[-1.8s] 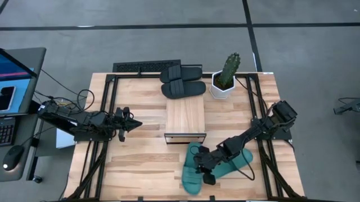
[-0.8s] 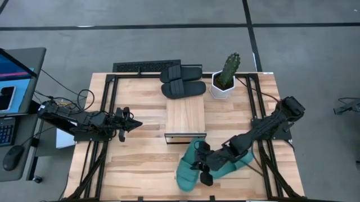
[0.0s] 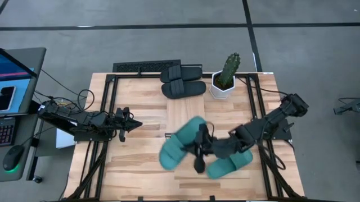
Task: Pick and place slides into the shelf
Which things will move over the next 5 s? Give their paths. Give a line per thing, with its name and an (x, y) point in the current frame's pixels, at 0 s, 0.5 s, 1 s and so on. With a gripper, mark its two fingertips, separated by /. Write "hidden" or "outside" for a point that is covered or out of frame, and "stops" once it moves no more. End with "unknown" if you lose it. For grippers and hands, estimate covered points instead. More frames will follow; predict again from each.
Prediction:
teal slide sandal: (182, 143) (179, 103) (182, 100) (185, 104) stops
robot's right gripper: (180, 147)/(180, 147) (175, 103)/(175, 103) (178, 99)/(178, 99) (180, 101)/(180, 101) (180, 101)/(180, 101) (179, 101)/(182, 100) (178, 103)/(183, 99) (203, 121)/(205, 113) (218, 159)/(219, 152) (228, 156)/(230, 151) (245, 156)/(248, 153)

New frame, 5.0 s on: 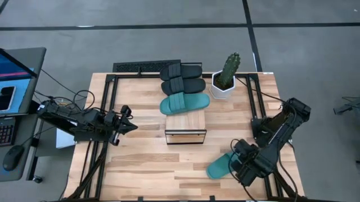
robot's left gripper: (138, 128)/(138, 128) (138, 128)/(138, 128) (136, 127)/(136, 127) (133, 123)/(133, 123) (131, 114)/(131, 114) stops
robot's right gripper: (245, 156)/(248, 153) (244, 166)/(248, 163) (239, 167)/(245, 165) (229, 170)/(235, 168) (222, 166)/(228, 164) (224, 166)/(229, 165) (226, 168)/(230, 168) (226, 168)/(230, 167) (228, 168)/(232, 167) (231, 167)/(235, 166) (235, 166)/(235, 166)

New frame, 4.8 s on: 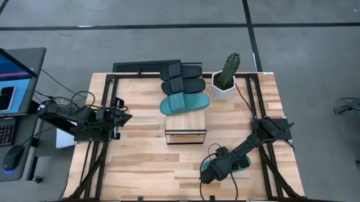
teal slide sandal: (226, 164) (224, 166) (222, 168) (215, 175) (207, 180) (199, 178) (196, 175) (191, 176) (184, 179) (177, 176) (172, 170)
robot's left gripper: (133, 116)/(133, 116) (133, 116)/(133, 116) (133, 116)/(133, 116) (133, 116)/(133, 116) (133, 116)/(133, 116) (133, 126)/(133, 126) (140, 135)/(140, 135) (152, 136)/(151, 140) (154, 149)/(153, 153) (154, 154)/(153, 159) (154, 154)/(153, 159)
robot's right gripper: (233, 167)/(234, 166) (236, 165)/(236, 165) (230, 161)/(230, 161) (222, 162)/(222, 162) (213, 168)/(213, 168) (203, 166)/(203, 166) (196, 161)/(196, 161) (192, 165)/(192, 165) (182, 167)/(182, 167) (174, 162)/(174, 162) (167, 156)/(167, 156)

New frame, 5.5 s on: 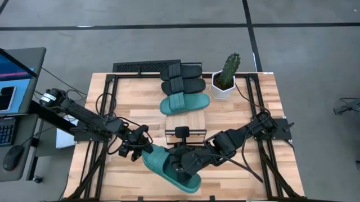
teal slide sandal: (170, 168) (174, 162) (178, 149) (181, 131) (182, 122) stops
robot's left gripper: (156, 155)/(156, 156) (160, 151)/(159, 152) (164, 138)/(164, 138) (164, 128)/(164, 128) (165, 123)/(165, 123) (167, 122)/(167, 123) (167, 120)/(167, 120) (167, 120)/(166, 122) (167, 118)/(166, 119) (166, 116)/(165, 117) (166, 115)/(165, 115)
robot's right gripper: (166, 154)/(166, 152) (176, 160)/(176, 156) (200, 146)/(201, 143) (202, 148)/(202, 147) (211, 162)/(211, 162) (218, 172)/(218, 172) (217, 170)/(217, 170) stops

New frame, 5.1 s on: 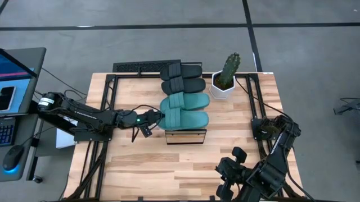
robot's left gripper: (166, 115)/(165, 115) (166, 116)/(165, 117) (167, 115)/(165, 117) (166, 112)/(164, 115) (164, 109)/(163, 112) (163, 112)/(162, 115) (161, 109)/(159, 111) (152, 99)/(153, 102) (129, 117)/(133, 123) (125, 130)/(125, 131) (113, 139)/(113, 139)
robot's right gripper: (216, 170)/(216, 170) (216, 170)/(216, 170) (216, 170)/(216, 170) (216, 170)/(216, 170) (217, 172)/(217, 172) (218, 173)/(218, 173) (217, 176)/(217, 176) (206, 175)/(206, 175) (194, 153)/(194, 153) (194, 124)/(194, 124) (206, 105)/(206, 105)

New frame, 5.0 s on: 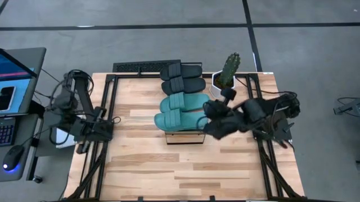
robot's left gripper: (113, 139)/(113, 139) (117, 128)/(117, 128) (120, 122)/(120, 122) stops
robot's right gripper: (206, 105)/(206, 105) (196, 112)/(196, 112) (187, 132)/(187, 132) (177, 139)/(177, 139) (176, 133)/(176, 133) (178, 130)/(178, 130) (178, 128)/(178, 128) (178, 128)/(178, 128) (173, 132)/(173, 132) (171, 117)/(171, 117) (172, 124)/(172, 124)

